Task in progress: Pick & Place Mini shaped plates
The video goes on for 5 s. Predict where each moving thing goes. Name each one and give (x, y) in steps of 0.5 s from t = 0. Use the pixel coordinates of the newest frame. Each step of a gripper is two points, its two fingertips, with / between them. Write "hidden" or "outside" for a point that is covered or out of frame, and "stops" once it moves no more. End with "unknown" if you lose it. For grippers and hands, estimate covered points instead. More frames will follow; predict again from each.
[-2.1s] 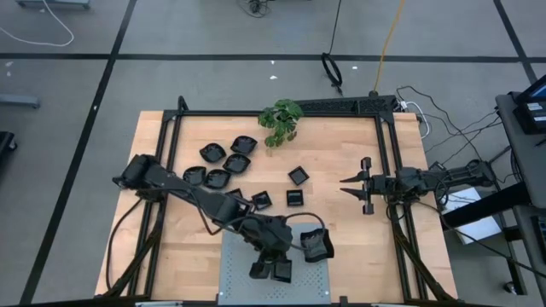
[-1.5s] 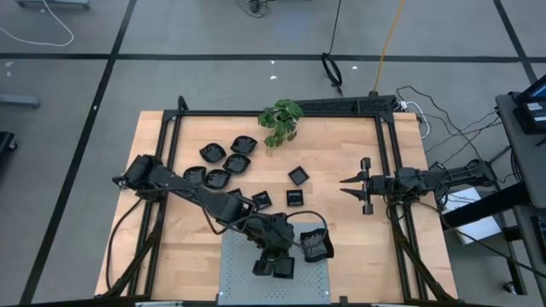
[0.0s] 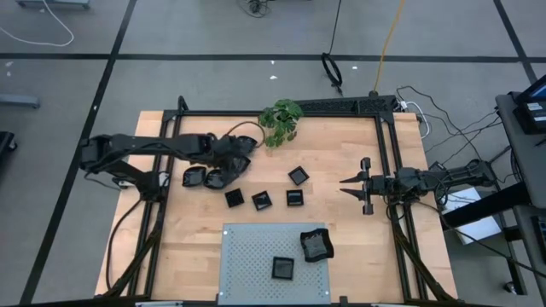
robot's left gripper: (227, 156)/(233, 166) (228, 167)/(232, 177) (228, 176)/(232, 186) (234, 178)/(237, 188) (234, 182)/(236, 192) (238, 187)/(239, 197) (236, 190)/(237, 200) (234, 189)/(235, 200) stops

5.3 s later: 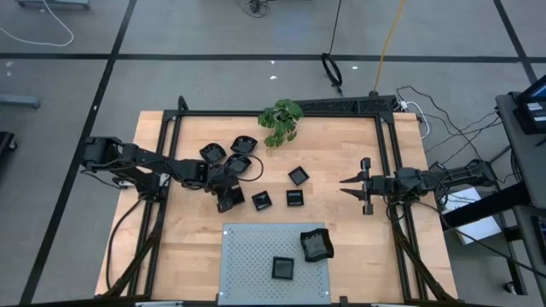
black square mini plate: (235, 196) (236, 196) (238, 195) (243, 189) (251, 183) (258, 196) (268, 227) (279, 259) (280, 266) stops
robot's left gripper: (232, 190)/(233, 196) (232, 193)/(233, 193) (236, 191)/(237, 192) (241, 185)/(241, 186) (247, 168)/(247, 168) (254, 200)/(254, 200) (270, 235)/(269, 235) (280, 257)/(279, 257) (280, 257)/(280, 258) (280, 256)/(279, 259) (280, 248)/(278, 252)

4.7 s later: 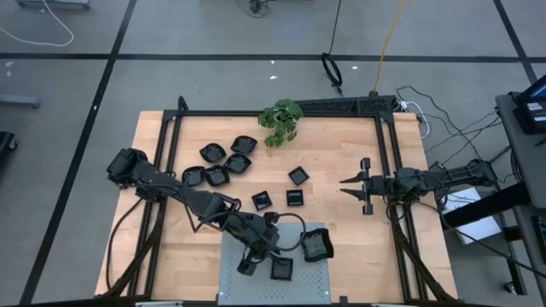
robot's left gripper: (280, 255)/(278, 259) (276, 218)/(275, 222) (251, 168)/(255, 181) (249, 171)/(255, 182) (248, 174)/(253, 185) (250, 177)/(255, 188) (254, 183)/(258, 194) (254, 182)/(258, 194) (256, 182)/(259, 193) (256, 188)/(259, 199) (256, 188)/(259, 200)

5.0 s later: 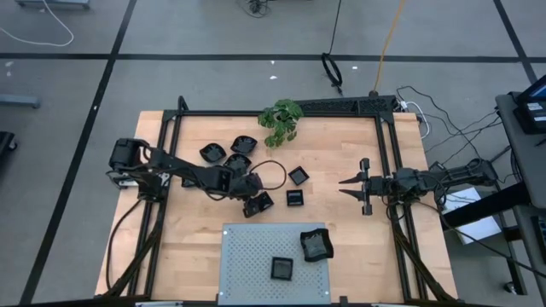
black square mini plate: (264, 201) (264, 201) (262, 201) (262, 201) (261, 200) (261, 197) (263, 191) (266, 202) (271, 228) stops
robot's left gripper: (256, 188)/(259, 200) (255, 186)/(259, 198) (255, 187)/(258, 199) (255, 187)/(258, 198) (256, 190)/(257, 195) (257, 192)/(258, 193) (260, 184)/(260, 185) (261, 184)/(261, 185) (258, 209)/(258, 209) (263, 194)/(264, 204) (264, 188)/(266, 199)

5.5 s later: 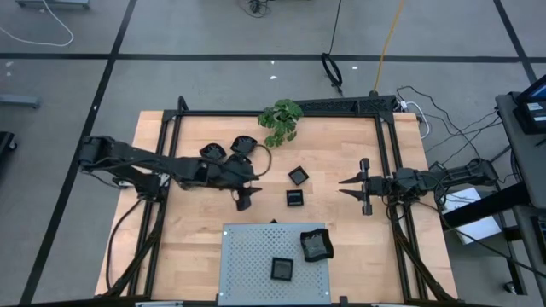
robot's left gripper: (260, 180)/(262, 189) (233, 167)/(233, 174) (221, 160)/(220, 168) stops
robot's right gripper: (339, 190)/(339, 184) (339, 190)/(339, 184) (345, 184)/(344, 179) (340, 167)/(342, 159) (293, 171)/(298, 160) (283, 193)/(284, 182) (283, 209)/(281, 197) (284, 215)/(282, 204) (282, 222)/(279, 211) (278, 220)/(274, 209) (273, 224)/(270, 213)

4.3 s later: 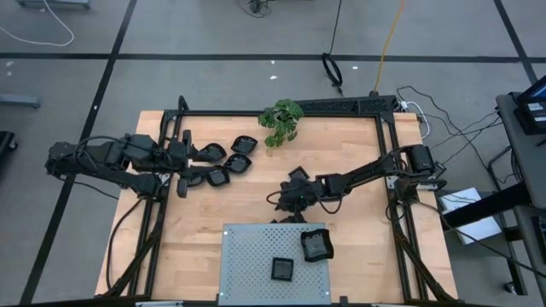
robot's right gripper: (278, 222)/(275, 210) (274, 224)/(271, 213) (270, 228)/(267, 218) (270, 228)/(266, 217) (271, 226)/(268, 215) (268, 209)/(267, 198) (273, 222)/(270, 211) (277, 219)/(274, 207) (277, 219)/(276, 214) (276, 216)/(275, 214) (275, 212)/(274, 204)

